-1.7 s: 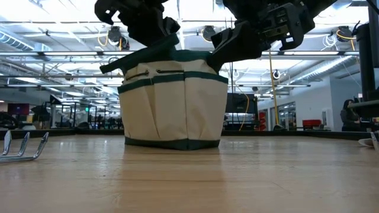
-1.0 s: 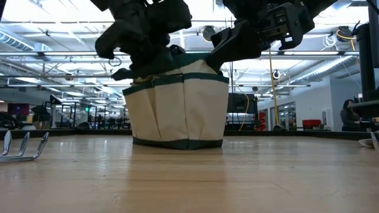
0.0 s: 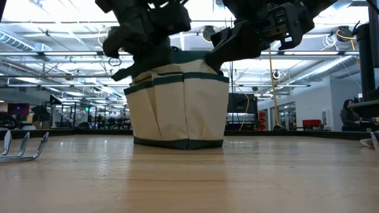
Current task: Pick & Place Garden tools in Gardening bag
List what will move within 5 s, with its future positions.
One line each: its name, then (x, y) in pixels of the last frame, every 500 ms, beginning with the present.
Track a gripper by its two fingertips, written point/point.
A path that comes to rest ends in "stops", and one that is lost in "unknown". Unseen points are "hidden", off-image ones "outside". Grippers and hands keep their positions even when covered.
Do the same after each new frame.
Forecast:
robot's left gripper: (174, 96)/(174, 96) (172, 104)/(171, 104) (173, 69)/(169, 68) (156, 35)/(148, 30) (107, 30)/(94, 18) (35, 26)/(16, 3) outside outside outside outside outside
robot's right gripper: (209, 59)/(209, 59) (209, 59)/(209, 59) (209, 60)/(209, 60) (211, 57)/(206, 60) (205, 37)/(198, 42) (205, 35)/(197, 41) (204, 35)/(197, 40) (204, 35)/(197, 40) (204, 35)/(197, 40) (205, 33)/(197, 39) (209, 26)/(200, 32)

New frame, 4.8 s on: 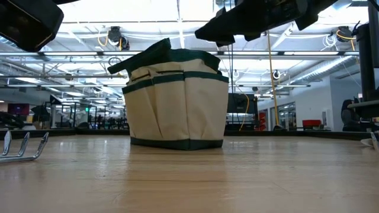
hand rake with wooden handle: (15, 153) (17, 153) (19, 153) (21, 154) (47, 108) (73, 62) (128, 17) (153, 4) (164, 2) (176, 2) (186, 2)
robot's left gripper: outside outside outside outside outside (42, 117)/(42, 110) (162, 28)/(164, 13) (182, 13)/outside (184, 4)/outside (207, 5)/outside (207, 10)/outside
robot's right gripper: (207, 28)/(198, 34) (211, 23)/(201, 30) (211, 23)/(201, 30) (211, 23)/(201, 30) (211, 23)/(201, 30) (218, 19)/(204, 18) outside (231, 7)/outside (230, 26)/(220, 15) outside (238, 9)/outside

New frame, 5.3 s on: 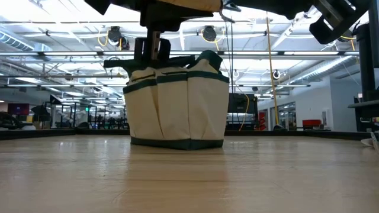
beige and green canvas gardening bag: (176, 101) (176, 101) (176, 101) (176, 101) (175, 99) (175, 99) (175, 99) (176, 99) (176, 99) (190, 91) (189, 95)
hand rake with wooden handle: (192, 2) (204, 2) (207, 6) (213, 9) (223, 3) (211, 12) (194, 26) (186, 40) (186, 46) hidden hidden
robot's left gripper: (210, 3)/outside (220, 2)/outside (220, 10)/outside (219, 18)/outside outside (147, 40)/(140, 36) (130, 57)/(117, 57) (137, 76)/(125, 80) (144, 71)/(141, 72) (163, 50)/(163, 50) (161, 55)/(158, 55)
robot's right gripper: (233, 7)/outside (227, 23)/(223, 17) (229, 28)/(228, 28) (236, 27)/(236, 27) (243, 10)/(243, 10) (216, 20)/(215, 20) (202, 31)/(202, 31) (192, 44)/(192, 44) (193, 49)/(193, 49) (195, 53)/(195, 53) (210, 69)/(210, 69)

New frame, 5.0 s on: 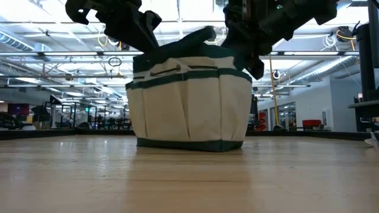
beige and green canvas gardening bag: (189, 95) (191, 96) (192, 97) (195, 97) (197, 98) (197, 98) (196, 97) (196, 97) (195, 97) stops
robot's left gripper: (161, 55)/(158, 55) (162, 41)/(161, 40) (156, 67)/(156, 64) (160, 70)/(160, 70) (168, 64)/(168, 64) (178, 50)/(177, 48) (195, 56)/(192, 52) (197, 74)/(195, 71) (197, 90)/(194, 87) (191, 101)/(188, 100) (184, 71)/(180, 70)
robot's right gripper: (210, 69)/(210, 69) (213, 73)/(213, 73) (216, 76)/(216, 76) (217, 79)/(217, 79) (220, 85)/(220, 86) (211, 62)/(212, 69) (226, 33)/(220, 42) (232, 59)/(225, 64) (228, 63)/(227, 63) (224, 56)/(224, 56) (220, 52)/(220, 52)

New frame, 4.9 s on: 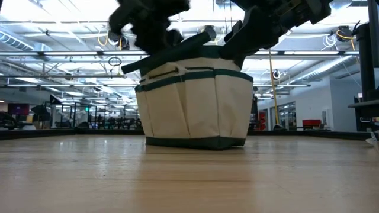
beige and green canvas gardening bag: (193, 96) (192, 96) (191, 96) (186, 96) (182, 96) stops
robot's left gripper: (181, 73)/(177, 72) (184, 99)/(179, 100) (181, 102)/(176, 102) (183, 92)/(177, 92) (190, 54)/(182, 53) (161, 16)/(158, 12) (131, 35)/(130, 32) (137, 59)/(138, 56) (141, 61)/(142, 58) (147, 51)/(148, 48) (147, 51)/(148, 48)
robot's right gripper: (221, 53)/(221, 53) (223, 56)/(223, 56) (222, 51)/(222, 51) (226, 54)/(224, 56) (228, 36)/(223, 42) (272, 34)/(268, 46) (331, 71)/(333, 80) (378, 109)/outside outside outside outside

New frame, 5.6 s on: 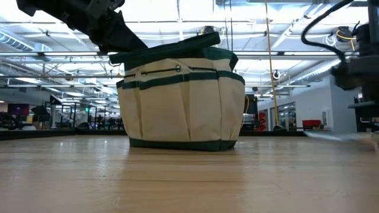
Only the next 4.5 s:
beige and green canvas gardening bag: (181, 96) (181, 96) (181, 96) (181, 96) (181, 96) (181, 96) (183, 97) (188, 98) stops
trowel with wooden handle: (359, 138) (301, 74) (241, 21) (230, 10) (210, 14) (184, 43) (181, 67) (182, 72) hidden hidden
robot's left gripper: (147, 51)/(148, 48) (146, 52)/(148, 48) (145, 54)/(146, 49) (145, 56)/(147, 51) (149, 50)/(150, 45) (142, 62)/(144, 57) (141, 63)/(143, 58) (146, 58)/(148, 52) (147, 56)/(149, 50) (153, 44)/(154, 38)
robot's right gripper: outside (295, 74)/(296, 77) (238, 25)/(239, 28) (227, 13)/(228, 17) (202, 4)/(203, 8) (185, 52)/(186, 54) (197, 83)/(198, 84) (200, 90)/(201, 90) (183, 72)/(184, 75) (183, 76)/(185, 82)

